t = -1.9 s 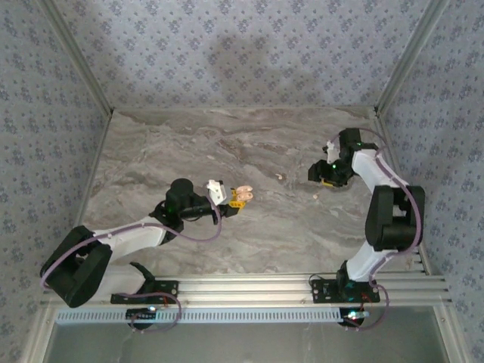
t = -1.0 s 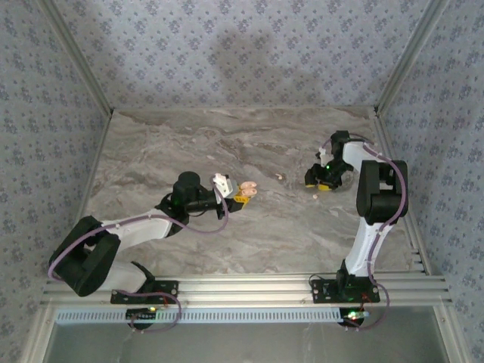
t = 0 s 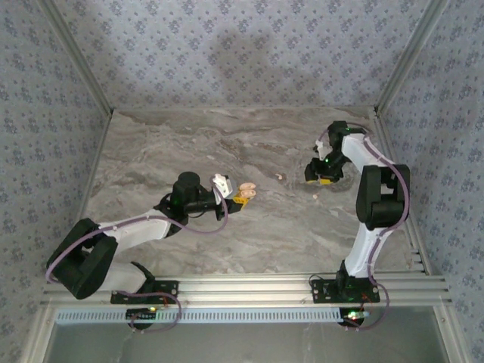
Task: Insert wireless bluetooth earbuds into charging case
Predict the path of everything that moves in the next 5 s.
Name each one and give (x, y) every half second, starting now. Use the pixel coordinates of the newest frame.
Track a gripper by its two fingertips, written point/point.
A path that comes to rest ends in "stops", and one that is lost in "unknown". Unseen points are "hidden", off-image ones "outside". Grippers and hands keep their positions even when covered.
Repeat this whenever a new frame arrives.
pink earbud: (316, 197) (316, 197) (316, 200) (318, 208) stops
robot's right gripper: (307, 181)/(319, 182) (303, 189)/(315, 190) (305, 196)/(317, 197) (306, 202)/(319, 203) (305, 200)/(319, 200) (307, 205)/(321, 206) (307, 214)/(320, 215) (313, 203)/(326, 203) (311, 209)/(322, 208) (312, 210)/(321, 210) (315, 210)/(321, 210)

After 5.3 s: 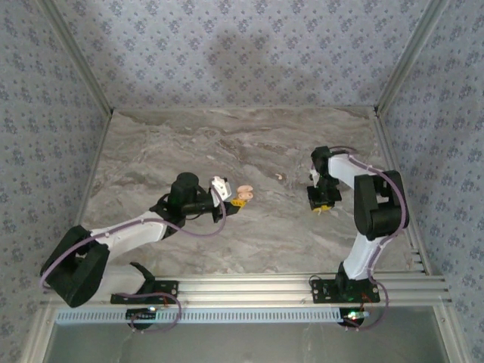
pink charging case: (245, 194) (253, 198) (258, 192) (260, 189) (261, 186) (261, 185) (260, 184) (260, 183) (259, 183) (258, 183) (255, 185)
pink earbud: (320, 211) hidden hidden hidden (267, 180) (265, 180) (263, 180) (261, 182) (259, 184) stops
robot's left gripper: (244, 196)/(245, 201) (251, 200)/(252, 205) (256, 195)/(258, 200) (260, 192)/(261, 197) (260, 190)/(261, 195) (260, 189)/(261, 194) (261, 187)/(262, 192) (260, 187)/(261, 192) stops
robot's right gripper: (315, 210)/(320, 209) (299, 193)/(305, 193) (286, 180)/(292, 178) (279, 176)/(284, 173) (269, 178)/(274, 175) (264, 181)/(269, 177) (263, 182)/(268, 179) (263, 183)/(267, 179) (258, 187)/(265, 180) (257, 187)/(266, 177) (266, 177)/(275, 171)

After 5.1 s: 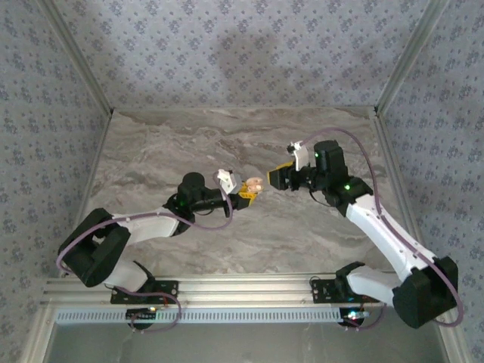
pink charging case: (255, 185) (247, 183) (239, 181) (234, 180) (233, 180) (232, 181) (228, 180) (224, 179) stops
pink earbud: (259, 188) (251, 185) (243, 182) (238, 180) (238, 181) (237, 181) (233, 181) (229, 180) stops
pink earbud: hidden hidden hidden (279, 176) hidden hidden hidden (279, 209) (281, 191) (283, 177) (284, 178)
robot's left gripper: (254, 189)/(256, 194) (239, 185)/(241, 189) (234, 182)/(236, 186) (234, 182)/(236, 186) (233, 183)/(236, 187) (232, 182)/(235, 186) (227, 182)/(230, 186) (223, 183)/(227, 187) stops
robot's right gripper: (267, 175)/(276, 170) (272, 168)/(283, 168) (276, 174)/(287, 173) (276, 177)/(285, 177) (279, 177)/(285, 177) (282, 187)/(286, 186) (272, 206)/(276, 202) (273, 210)/(276, 205) (287, 170)/(296, 168) (278, 172)/(287, 171) (276, 179)/(283, 177)

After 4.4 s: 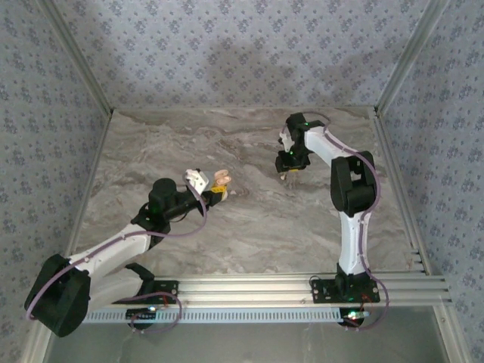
pink earbud: (283, 177) (284, 178) (285, 179) (285, 186) (283, 200) (276, 204) stops
robot's right gripper: (279, 172)/(289, 170) (276, 178)/(284, 176) (278, 179)/(283, 178) (277, 185)/(281, 184) (278, 205)/(282, 203) (275, 199)/(286, 196) (276, 187)/(286, 187) (268, 194)/(277, 194) (268, 201)/(278, 201) (268, 211)/(277, 211) (270, 198)/(281, 197)

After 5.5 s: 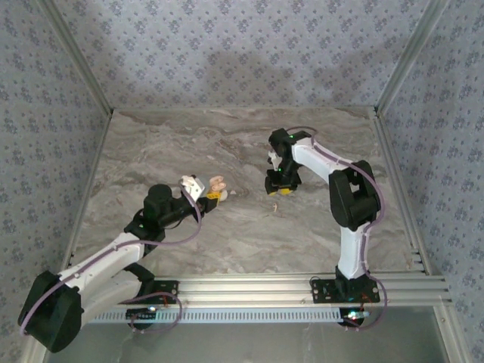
pink charging case: (217, 185) (218, 185) (218, 186) (219, 187) (225, 188) (233, 186) (241, 188) (253, 190) (262, 186) stops
pink earbud: (222, 185) (223, 186) (224, 187) (224, 188) (230, 189) (237, 188) (245, 189) (257, 192) (266, 188) stops
pink earbud: (275, 206) (275, 206) (275, 206) (276, 207) (279, 209) (280, 209) (281, 201) hidden (279, 199) (308, 220) (322, 229)
robot's left gripper: (217, 189)/(220, 193) (217, 189)/(221, 193) (218, 190)/(221, 194) (218, 191)/(222, 195) (223, 193)/(226, 196) (232, 191)/(235, 195) (238, 193)/(241, 197) (252, 194)/(254, 198) (263, 190)/(265, 194) stops
robot's right gripper: (270, 194)/(281, 194) (267, 194)/(278, 193) (269, 206)/(278, 205) (271, 207)/(278, 206) (274, 207)/(280, 206) (275, 205)/(280, 206) (281, 195)/(286, 196) (279, 179)/(283, 179) (273, 176)/(277, 174) (276, 181)/(281, 180) (301, 201)/(311, 205)

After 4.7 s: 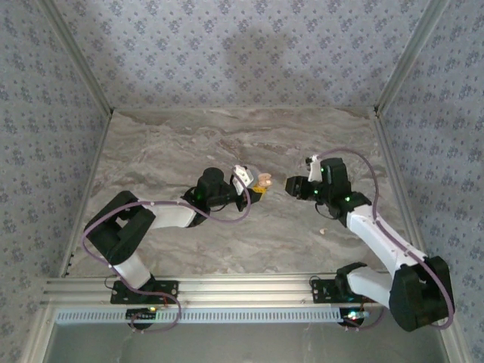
pink charging case: (265, 181) (260, 187) (258, 187) (256, 188) (255, 188) (254, 188) (253, 188) stops
pink earbud: (268, 183) (264, 188) (261, 189) (260, 189) (259, 190) (258, 189) (256, 190) stops
pink earbud: (323, 231) (321, 228) (321, 228) (321, 228) (321, 228) (321, 228) (318, 229) (318, 229) (318, 229) (318, 230) (316, 223)
robot's left gripper: (263, 185)/(266, 189) (259, 190)/(261, 195) (257, 191)/(259, 195) (256, 190)/(258, 195) (255, 191)/(257, 195) (253, 191)/(255, 195) (251, 192)/(254, 196) stops
robot's right gripper: (285, 184)/(291, 185) (306, 209)/(317, 213) (308, 216)/(320, 220) (312, 225)/(322, 229) (312, 220)/(326, 225) (311, 224)/(323, 228) (311, 225)/(322, 229) (313, 225)/(324, 227) (311, 229)/(319, 230) (313, 228)/(319, 229) (313, 220)/(318, 220)

